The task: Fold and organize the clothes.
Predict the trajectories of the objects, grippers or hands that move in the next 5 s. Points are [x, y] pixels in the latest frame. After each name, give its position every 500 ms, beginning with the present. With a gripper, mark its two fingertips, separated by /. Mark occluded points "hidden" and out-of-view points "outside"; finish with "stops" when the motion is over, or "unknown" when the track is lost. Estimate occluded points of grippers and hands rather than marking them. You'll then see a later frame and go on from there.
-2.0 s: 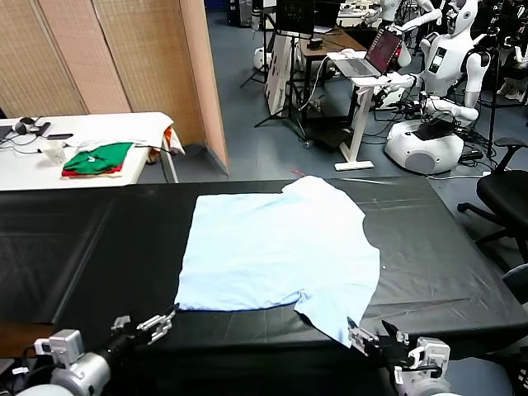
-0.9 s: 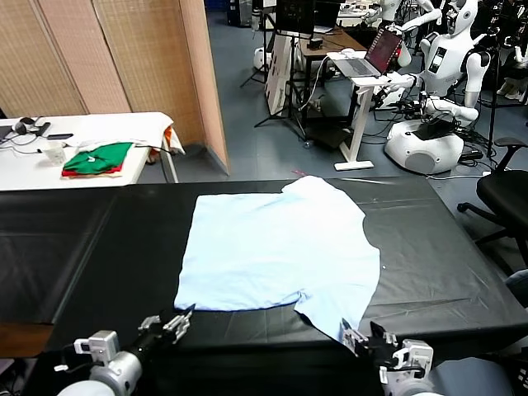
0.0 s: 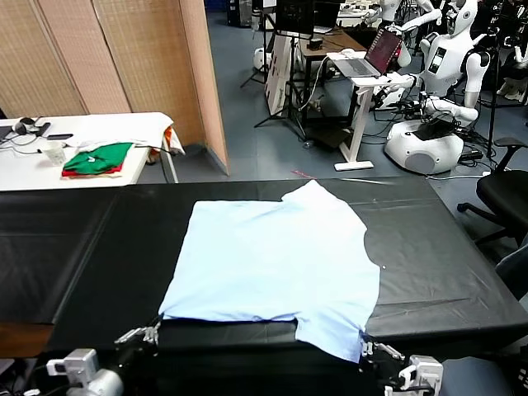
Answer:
light blue T-shirt: [277, 266] [274, 269] [272, 251] [272, 245] [272, 244] [270, 246] [268, 248] [266, 251] [264, 258] [262, 265] [259, 272]
left gripper: [158, 317]/[163, 314] [151, 309]/[155, 307] [165, 271]/[169, 269] [170, 261]/[178, 259] [155, 267]/[183, 266] [153, 275]/[181, 273] [158, 284]/[175, 282] [163, 293]/[168, 291] [148, 286]/[166, 284] [133, 279]/[163, 276] [118, 271]/[161, 268]
right gripper: [360, 332]/[365, 332] [356, 315]/[361, 316] [350, 268]/[355, 269] [344, 248]/[352, 248] [336, 258]/[359, 255] [341, 268]/[364, 265] [353, 280]/[367, 278] [365, 291]/[370, 291] [358, 279]/[372, 277] [351, 267]/[373, 262] [344, 255]/[375, 247]

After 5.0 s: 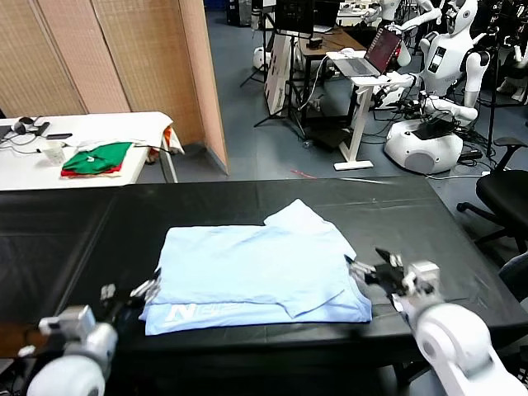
light blue T-shirt: [259, 272] [259, 272] [259, 272] [259, 272] [259, 272] [260, 272] [260, 277] [260, 283] [260, 288] stops
left gripper: [118, 271]/[161, 268] [143, 238]/[172, 236] [157, 232]/[179, 231] [168, 233]/[187, 229] [172, 233]/[184, 230] [175, 233]/[181, 231] [171, 243]/[176, 240] [165, 255]/[170, 252] [160, 268]/[165, 266] [158, 288]/[163, 285] [135, 272]/[173, 272]
right gripper: [344, 255]/[375, 247] [318, 224]/[343, 218] [308, 215]/[328, 210] [306, 218]/[321, 210] [309, 217]/[320, 211] [313, 215]/[318, 212] [322, 225]/[326, 223] [332, 238]/[337, 237] [340, 252]/[345, 251] [337, 269]/[342, 267] [337, 255]/[365, 249]

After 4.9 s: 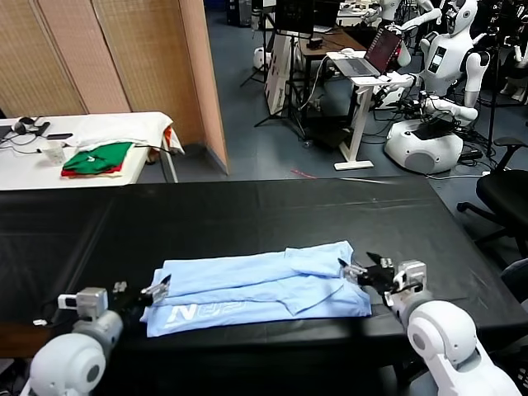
light blue T-shirt: [259, 290] [259, 290] [259, 290] [255, 287] [251, 286] [251, 286] [250, 286] [249, 285] [240, 285] [189, 283] [214, 283]
left gripper: [132, 273]/[171, 275] [148, 266]/[181, 262] [158, 268]/[178, 265] [159, 266]/[169, 263] [141, 260]/[168, 257] [134, 274]/[169, 270] [137, 285]/[165, 281] [144, 290]/[159, 287] [139, 291]/[145, 289] [88, 275]/[94, 272] [159, 272]/[165, 270]
right gripper: [337, 258]/[366, 252] [334, 244]/[361, 241] [332, 242]/[349, 240] [336, 243]/[345, 241] [336, 237]/[359, 236] [342, 241]/[372, 240] [344, 245]/[375, 244] [342, 246]/[372, 244] [341, 245]/[371, 243] [344, 247]/[375, 247] [352, 257]/[385, 257]

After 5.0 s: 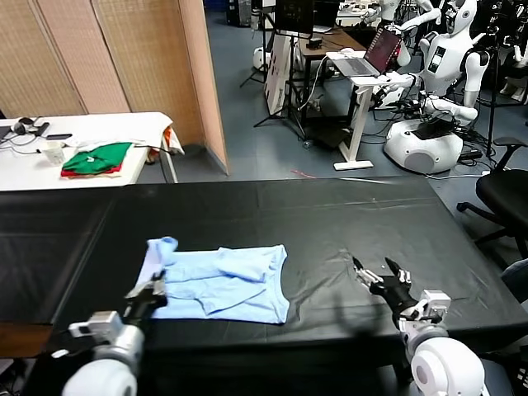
light blue T-shirt: [214, 283] [227, 283] [235, 283] [236, 284] [238, 285] [238, 285] [238, 285] [238, 285] [223, 284] [189, 280] [121, 268]
left gripper: [159, 272]/[165, 270] [212, 267]/[220, 265] [249, 266]/[258, 265] [254, 267]/[269, 265] [232, 256]/[262, 252] [177, 259]/[213, 257] [163, 269]/[198, 264] [178, 278]/[203, 271] [170, 278]/[183, 273] [143, 272]/[149, 270] [104, 250]/[110, 248]
right gripper: [352, 257]/[385, 257] [362, 263]/[395, 266] [365, 268]/[398, 271] [352, 267]/[384, 267] [320, 266]/[350, 260] [292, 270]/[321, 259] [299, 258]/[329, 249] [313, 245]/[345, 240] [321, 243]/[353, 239] [328, 244]/[360, 241] [324, 250]/[356, 246]

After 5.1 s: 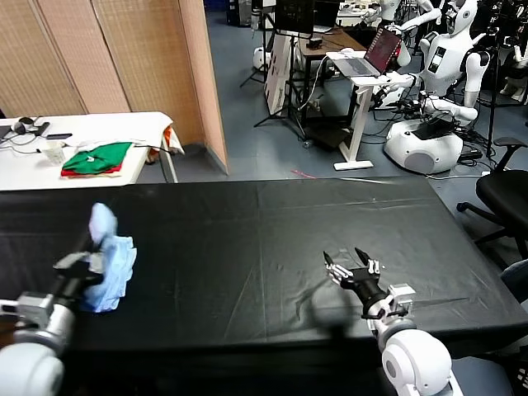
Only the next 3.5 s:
light blue T-shirt: [107, 266] [176, 276] [206, 285] [208, 285] [210, 284] [238, 282] [243, 281] [243, 281]
left gripper: [96, 246]/[102, 243] [214, 266]/[222, 262] [193, 244]/[225, 245] [177, 247]/[214, 246] [160, 250]/[203, 247] [159, 253]/[202, 251] [151, 278]/[196, 274] [141, 307]/[187, 303]
right gripper: [323, 251]/[355, 247] [318, 254]/[348, 251] [278, 278]/[304, 272] [266, 283]/[281, 280] [253, 288]/[258, 287] [290, 277]/[305, 272] [321, 288]/[346, 284] [349, 305]/[385, 302]

